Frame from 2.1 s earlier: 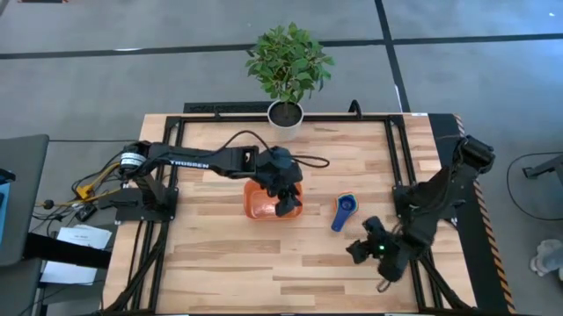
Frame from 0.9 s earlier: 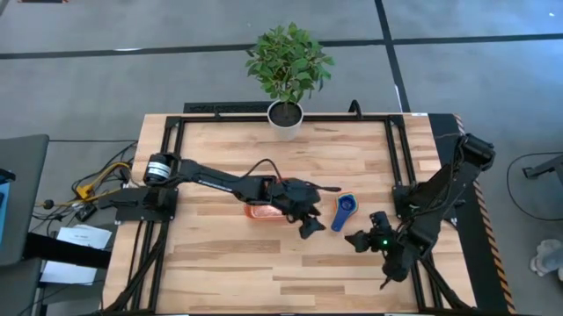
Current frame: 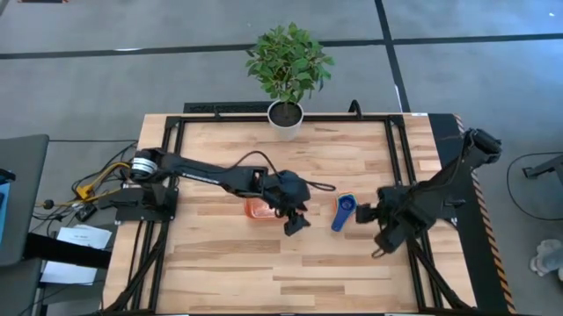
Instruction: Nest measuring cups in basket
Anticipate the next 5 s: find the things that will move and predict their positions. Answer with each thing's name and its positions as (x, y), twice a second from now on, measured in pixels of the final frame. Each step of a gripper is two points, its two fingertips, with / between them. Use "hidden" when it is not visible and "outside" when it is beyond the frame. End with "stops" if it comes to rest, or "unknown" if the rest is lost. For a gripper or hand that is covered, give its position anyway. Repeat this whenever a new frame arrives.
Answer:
stack of colorful measuring cups: (345, 210) (345, 210) (345, 210) (343, 211) (338, 216) (330, 225) (323, 232) (320, 235) (316, 238) stops
robot's left gripper: (308, 212)/(311, 226) (301, 204)/(303, 212) (297, 205)/(300, 212) (295, 205)/(297, 213) (292, 206)/(294, 213) (286, 200)/(288, 208) (280, 212)/(282, 220) (289, 232)/(292, 243) (292, 240)/(298, 253) (294, 249)/(301, 259) (306, 253)/(313, 261)
robot's right gripper: (355, 209)/(367, 209) (358, 191)/(364, 190) (350, 200)/(363, 194) (347, 203)/(359, 195) (338, 209)/(347, 202) (330, 214)/(334, 212) (327, 226)/(333, 221) (321, 230)/(327, 224) (318, 232)/(323, 225) (313, 225)/(319, 220) (323, 231)/(327, 225)

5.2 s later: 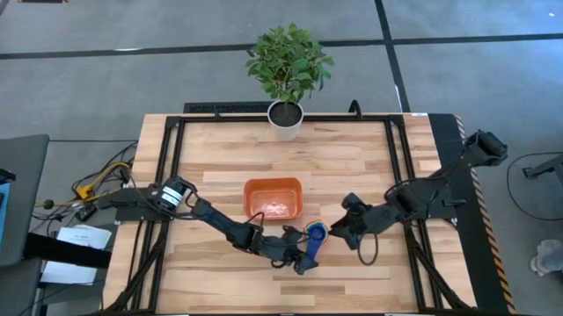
stack of colorful measuring cups: (314, 240) (314, 240) (315, 239) (315, 239) (313, 237) (308, 233) (299, 228) (279, 218) (275, 209) (275, 205) (278, 219)
robot's left gripper: (310, 257)/(318, 264) (313, 252)/(321, 258) (316, 249)/(321, 253) (317, 249)/(319, 252) (322, 251)/(324, 253) (325, 250)/(326, 251) (308, 241)/(310, 243) (284, 230)/(286, 231) (285, 220)/(287, 220) (288, 215)/(290, 216) (290, 228)/(291, 229)
robot's right gripper: (328, 234)/(331, 228) (333, 239)/(335, 234) (333, 238)/(335, 233) (333, 238)/(335, 233) (334, 237)/(336, 233) (340, 232)/(341, 228) stops

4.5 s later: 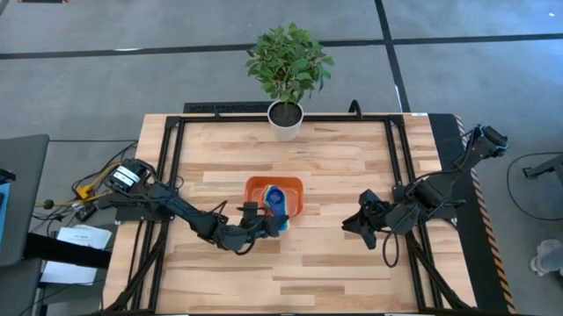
stack of colorful measuring cups: (275, 205) (278, 219) (281, 210) (282, 204) (284, 208) stops
robot's left gripper: (288, 215)/(290, 216) (290, 228)/(291, 229) (293, 214)/(295, 214) (293, 212)/(295, 211) (294, 221)/(298, 220) (293, 234)/(297, 232) (289, 252)/(293, 251) (257, 227)/(263, 231) (225, 196)/(232, 202) (224, 191)/(230, 199) (221, 185)/(226, 194)
robot's right gripper: (342, 229)/(344, 225) (343, 230)/(344, 225) (343, 232)/(344, 227) (346, 234)/(347, 228) (346, 233)/(347, 228) (346, 234)/(347, 228) (345, 238)/(346, 233) (311, 255)/(313, 251) (277, 250)/(281, 248) (259, 235)/(264, 233) (277, 243)/(283, 241)

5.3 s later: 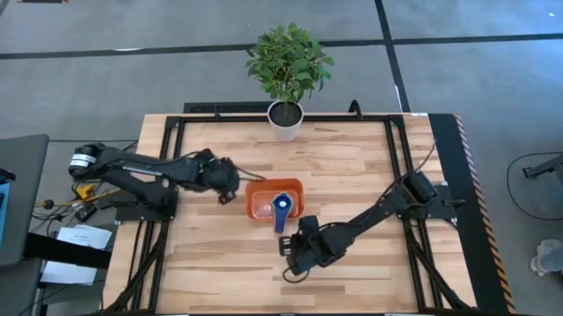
robot's left gripper: (223, 170)/(228, 179) (234, 174)/(237, 183) (236, 172)/(239, 181) (235, 172)/(239, 181) (235, 171)/(238, 180) (234, 171)/(237, 180) (232, 168)/(235, 177) (242, 151)/(243, 153) (245, 151)/(245, 151) (218, 153)/(218, 153) (225, 156)/(225, 156)
robot's right gripper: (292, 239)/(298, 238) (286, 232)/(292, 232) (279, 229)/(285, 229) (282, 235)/(288, 235) (289, 236)/(295, 237) (272, 231)/(278, 230) (274, 226)/(279, 225) (283, 190)/(284, 189) (308, 164)/(308, 164) (334, 164)/(334, 164) (347, 177)/(347, 177)

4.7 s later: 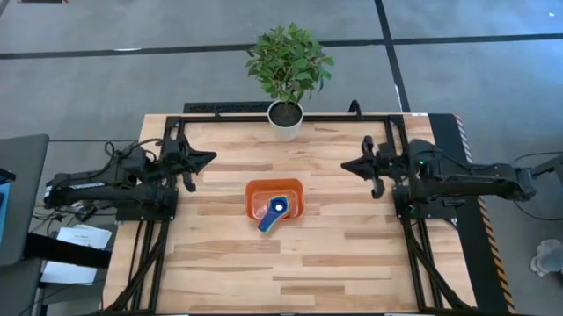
robot's left gripper: (217, 154)/(217, 154) (233, 157)/(233, 157) (238, 170)/(238, 170) (231, 180)/(231, 180) (223, 185)/(223, 185) (222, 188)/(222, 188) stops
robot's right gripper: (341, 166)/(341, 166) (353, 182)/(353, 182) (363, 185)/(363, 185) (362, 186)/(362, 185) (361, 187)/(361, 187) (360, 190)/(360, 189) (358, 190)/(358, 190) (355, 190)/(355, 190) (356, 191)/(355, 191) (356, 195)/(356, 194) (353, 191)/(352, 188)

